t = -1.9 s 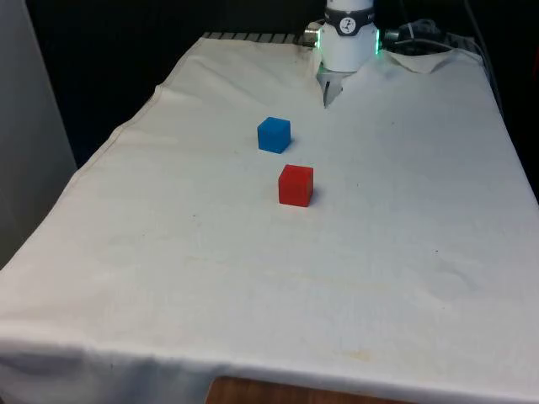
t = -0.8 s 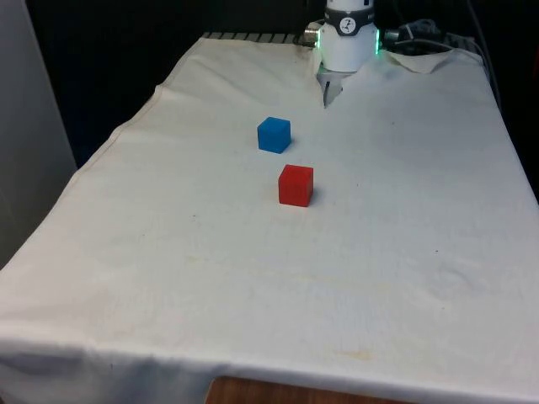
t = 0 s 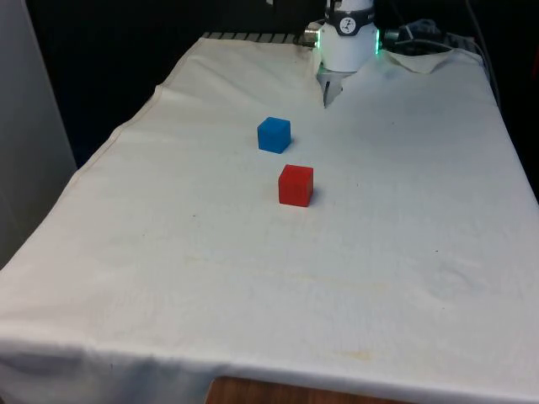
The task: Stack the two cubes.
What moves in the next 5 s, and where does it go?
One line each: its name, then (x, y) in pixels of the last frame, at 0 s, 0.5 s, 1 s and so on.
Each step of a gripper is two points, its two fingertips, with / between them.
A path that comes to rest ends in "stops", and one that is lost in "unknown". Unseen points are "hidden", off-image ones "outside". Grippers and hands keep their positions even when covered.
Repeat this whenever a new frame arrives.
black two-finger gripper: (275, 20)/(331, 24) (259, 36)/(311, 40) (246, 46)/(297, 51) (244, 60)/(294, 66) (243, 77)/(291, 83) (247, 94)/(293, 101) (253, 107)/(298, 115) (257, 121)/(300, 130) (245, 130)/(287, 140) (245, 130)/(287, 140) (252, 137)/(280, 144)

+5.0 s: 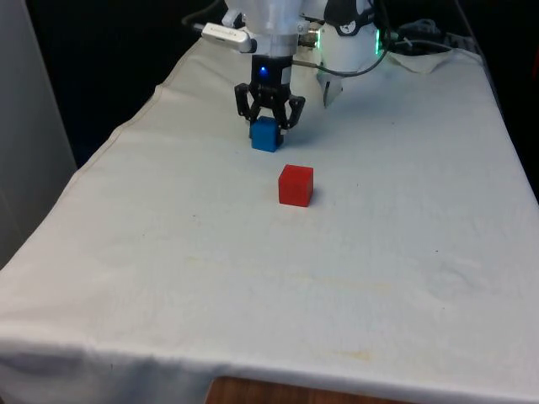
blue cube: (266, 134) (264, 133) (264, 121) (264, 109) (264, 98) (277, 88) (289, 111) (287, 135) (296, 154) (296, 158) (295, 161)
black two-finger gripper: (252, 137)/(280, 144) (250, 136)/(277, 143) (249, 125)/(278, 132) (248, 114)/(279, 121) (248, 104)/(280, 109) (260, 94)/(296, 100) (271, 117)/(307, 122) (270, 141)/(304, 147) (280, 159)/(312, 166) (280, 163)/(313, 170) (277, 164)/(313, 171)

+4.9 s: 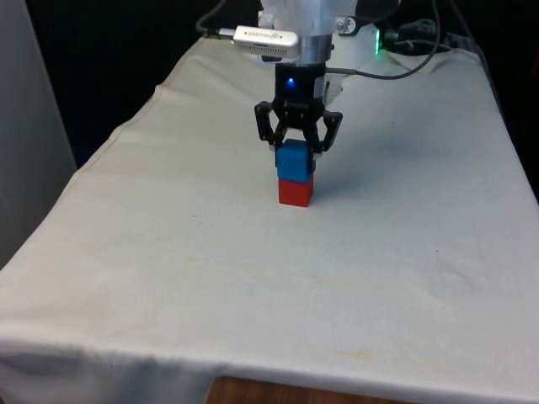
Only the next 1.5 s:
black two-finger gripper: (278, 165)/(312, 172) (271, 160)/(319, 169) (269, 150)/(323, 160) (270, 127)/(325, 135)

